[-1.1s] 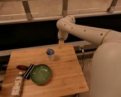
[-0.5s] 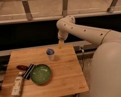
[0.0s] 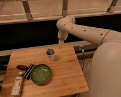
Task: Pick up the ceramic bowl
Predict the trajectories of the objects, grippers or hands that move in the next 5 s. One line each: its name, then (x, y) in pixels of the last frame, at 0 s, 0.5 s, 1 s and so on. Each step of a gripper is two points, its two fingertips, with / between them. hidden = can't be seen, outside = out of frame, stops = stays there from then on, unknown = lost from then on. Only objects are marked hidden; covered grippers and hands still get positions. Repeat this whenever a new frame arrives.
robot's right gripper: (59, 48)/(60, 37) (59, 48)/(60, 37) (59, 48)/(60, 37) (59, 48)/(60, 37) (59, 48)/(60, 37) (59, 48)/(60, 36) (57, 48)/(57, 37) (56, 55)/(56, 43) (64, 60)/(68, 50) (63, 61)/(67, 50) (54, 65)/(59, 55)

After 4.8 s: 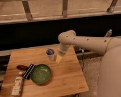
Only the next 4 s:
green ceramic bowl: (41, 74) (41, 74) (41, 74) (41, 74) (41, 74) (40, 75) (40, 76) (43, 78) (46, 80)
robot's right gripper: (58, 63)/(62, 53) (53, 65)/(59, 55) (52, 67)/(58, 58) (51, 73)/(56, 64) (48, 74)/(54, 66) (45, 77)/(51, 68) (44, 77)/(48, 71) (47, 74)/(48, 73) (49, 70)/(49, 69)

